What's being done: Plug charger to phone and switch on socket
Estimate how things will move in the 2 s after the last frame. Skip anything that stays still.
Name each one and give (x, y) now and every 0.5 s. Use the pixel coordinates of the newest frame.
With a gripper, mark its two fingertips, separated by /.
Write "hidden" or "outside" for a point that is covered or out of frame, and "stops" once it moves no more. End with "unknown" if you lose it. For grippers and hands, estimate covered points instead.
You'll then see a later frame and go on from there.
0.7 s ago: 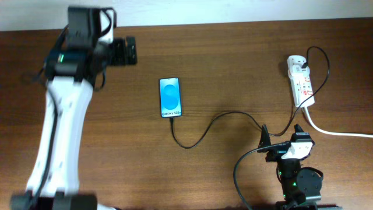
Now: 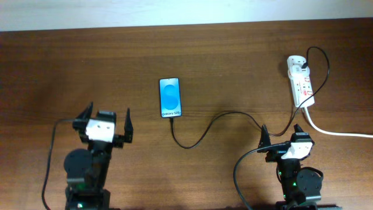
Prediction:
robot's left gripper: (92, 106)/(126, 111) (100, 132)/(132, 136) stops

